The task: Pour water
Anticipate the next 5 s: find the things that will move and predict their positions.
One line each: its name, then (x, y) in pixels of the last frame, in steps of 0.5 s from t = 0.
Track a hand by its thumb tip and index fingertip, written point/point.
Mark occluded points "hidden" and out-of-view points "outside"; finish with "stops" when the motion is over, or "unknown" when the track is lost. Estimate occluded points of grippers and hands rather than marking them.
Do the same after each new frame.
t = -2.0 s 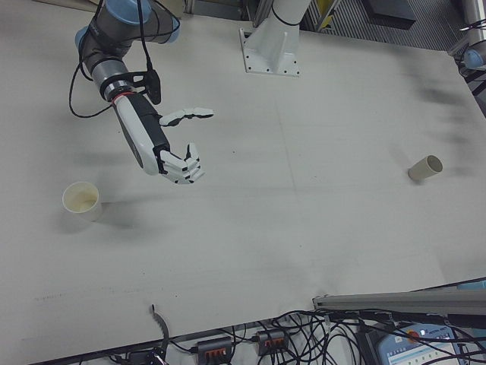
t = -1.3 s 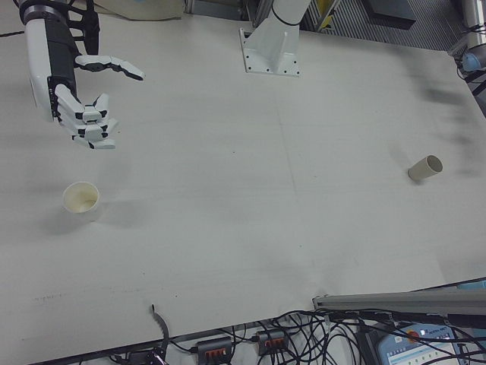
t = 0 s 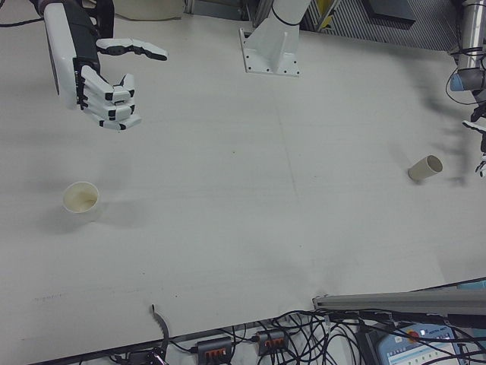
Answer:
left robot hand: (166, 56)/(130, 75) (167, 59)/(131, 79) (168, 61)/(132, 82) (166, 62)/(131, 83) (165, 62)/(129, 84) (164, 60)/(126, 84) (160, 59)/(121, 83) (156, 58)/(116, 82) (142, 68)/(102, 93) (108, 101)/(70, 126) (75, 134)/(38, 160)
right robot hand: (463, 122)/(481, 160) (453, 133)/(473, 169) (442, 143)/(465, 178) (436, 144)/(458, 181) (432, 142)/(451, 182) (426, 144)/(443, 183) (420, 145)/(435, 180) (415, 147)/(427, 176) (412, 149)/(423, 175) (415, 154)/(426, 176) (418, 158)/(428, 178)

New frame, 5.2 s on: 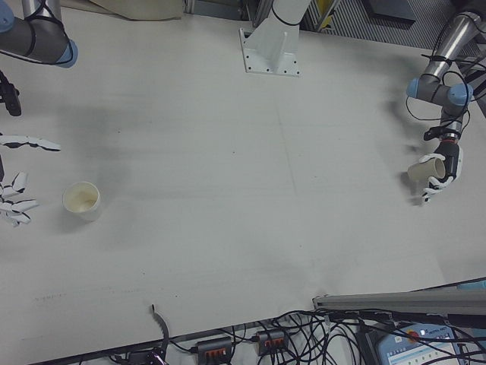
white paper cup: (82, 202) (82, 202) (82, 202) (82, 202) (82, 202) (83, 202) (85, 202) (90, 203) (94, 203) (105, 192) (120, 175)
beige paper cup: (427, 170) (427, 168) (428, 167) (429, 166) (430, 164) (431, 163) (432, 162) (432, 162) (433, 161) (434, 158) (435, 154)
left robot hand: (60, 148)/(24, 174) (70, 155)/(45, 192) (80, 162)/(65, 211) (80, 165)/(68, 213) (73, 170)/(56, 216) (77, 176)/(58, 221) (85, 180)/(67, 225) (97, 181)/(80, 224) (108, 182)/(94, 224) (119, 174)/(109, 212) (130, 161)/(125, 193)
right robot hand: (419, 160)/(429, 179) (420, 159)/(430, 177) (421, 158)/(431, 176) (422, 157)/(432, 175) (423, 155)/(433, 174) (424, 154)/(434, 172) (425, 153)/(435, 171) (426, 152)/(436, 171) (426, 152)/(436, 170) (428, 149)/(438, 167) (430, 144)/(439, 162)

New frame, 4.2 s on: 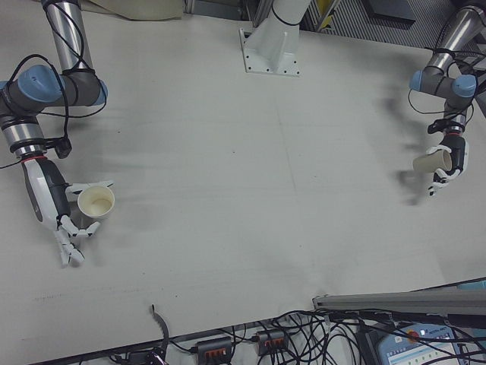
white paper cup: (96, 203) (111, 186) (125, 169) (140, 152) (210, 136) (270, 126) (329, 118) (300, 127) (184, 151) (84, 175) (56, 198)
beige paper cup: (433, 161) (434, 157) (436, 152) (437, 148) (415, 144) (388, 137) (359, 130) (371, 129) (420, 136) (457, 143) (439, 153)
left robot hand: (112, 182)/(99, 224) (123, 170)/(114, 205) (134, 157)/(130, 187) (144, 144)/(146, 168) (211, 129)/(218, 156) (270, 122)/(284, 144) (325, 117)/(349, 130) (302, 128)/(318, 138) (200, 154)/(193, 165) (111, 178)/(87, 192) (82, 197)/(57, 215)
right robot hand: (427, 152)/(437, 170) (429, 147)/(438, 166) (431, 143)/(440, 161) (433, 138)/(441, 156) (406, 134)/(415, 153) (380, 128)/(385, 147) (353, 121)/(355, 141) (364, 121)/(367, 140) (414, 127)/(420, 145) (450, 134)/(459, 150) (429, 144)/(439, 159)

